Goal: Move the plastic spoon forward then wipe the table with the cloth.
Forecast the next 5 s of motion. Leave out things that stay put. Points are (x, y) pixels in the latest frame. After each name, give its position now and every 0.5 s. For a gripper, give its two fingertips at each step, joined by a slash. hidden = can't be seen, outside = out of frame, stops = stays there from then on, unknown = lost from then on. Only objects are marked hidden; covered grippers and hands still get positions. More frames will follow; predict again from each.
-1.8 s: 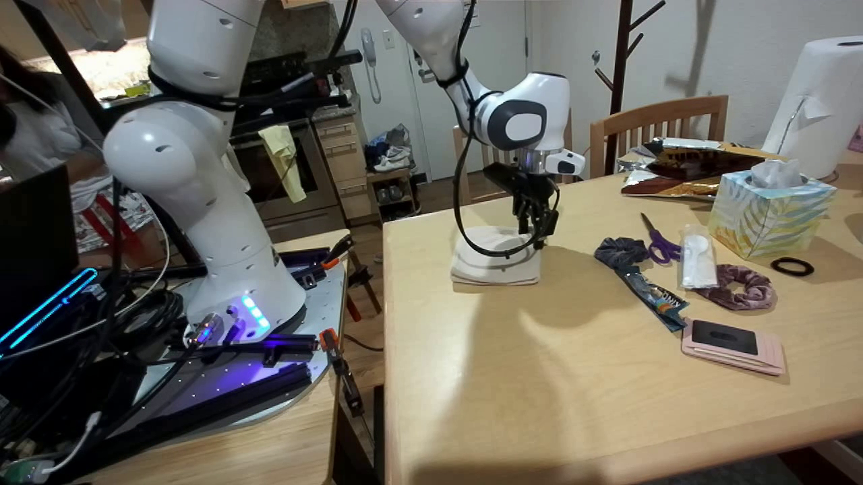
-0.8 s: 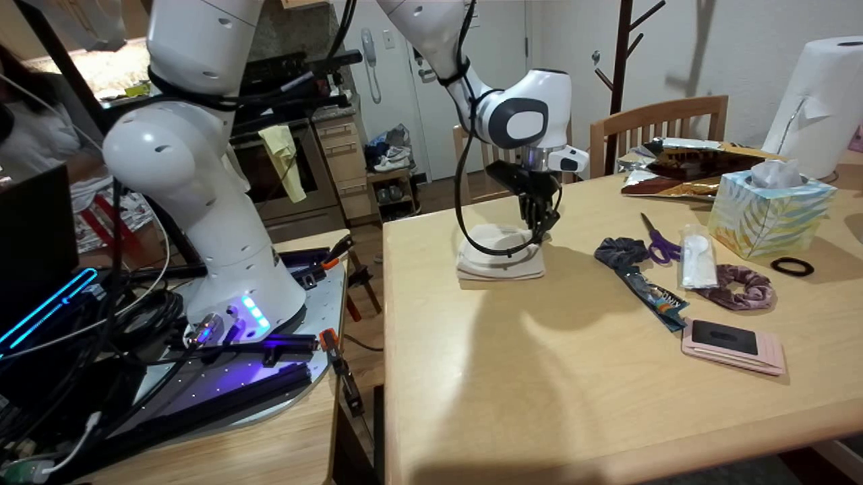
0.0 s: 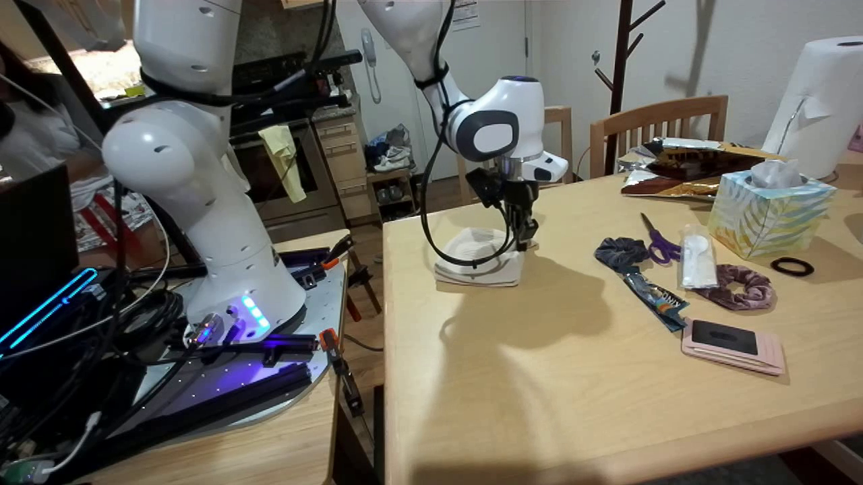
white folded cloth: (481, 257) (455, 268) (454, 269) (487, 270) (491, 270) (495, 271) (496, 273) (470, 277) (445, 281) (440, 284) (442, 287)
gripper: (521, 250)/(519, 247) (497, 261)/(495, 258) (494, 261)/(492, 258) (529, 247)/(527, 244) (552, 241)/(549, 238) (551, 257)/(548, 254) (539, 266)/(537, 264) (518, 269)/(516, 266) (490, 274)/(489, 271) (474, 278)/(474, 275) (487, 278)/(486, 275)

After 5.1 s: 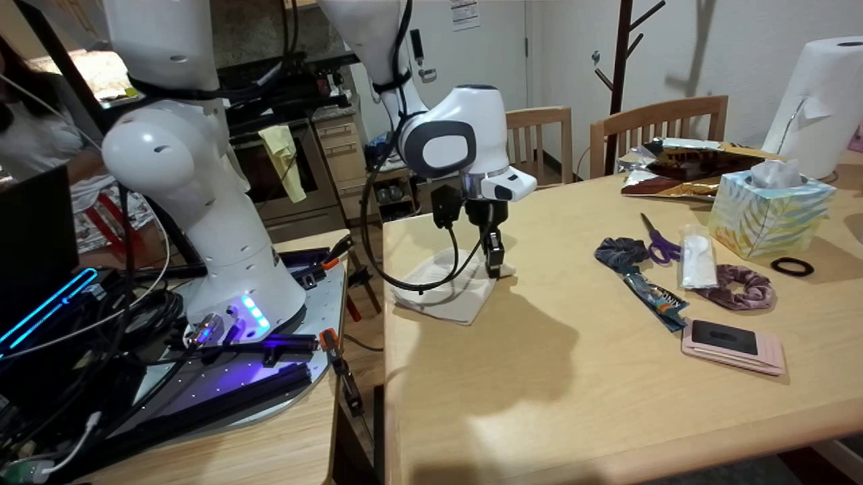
white folded cloth: (449, 287) (500, 285) (534, 285) (536, 293) (520, 300) (500, 299) (475, 297) (458, 298) (442, 300) stops
gripper: (493, 277)/(491, 273) (541, 256)/(538, 253) (569, 250)/(565, 248) (578, 268)/(574, 265) (559, 287)/(555, 284) (541, 287)/(538, 284) (519, 286)/(517, 282) (500, 287)/(498, 283) (486, 290)/(483, 287) (486, 290)/(483, 287) (491, 296)/(479, 283)

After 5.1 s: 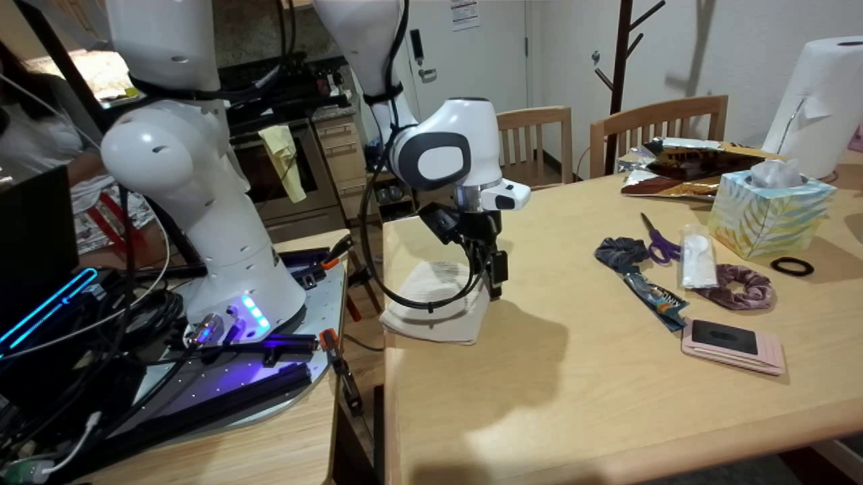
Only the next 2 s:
gripper: (494, 296)/(480, 280) (506, 289)/(487, 270) (515, 275)/(494, 257) (525, 247)/(503, 233) (528, 202)/(503, 196)

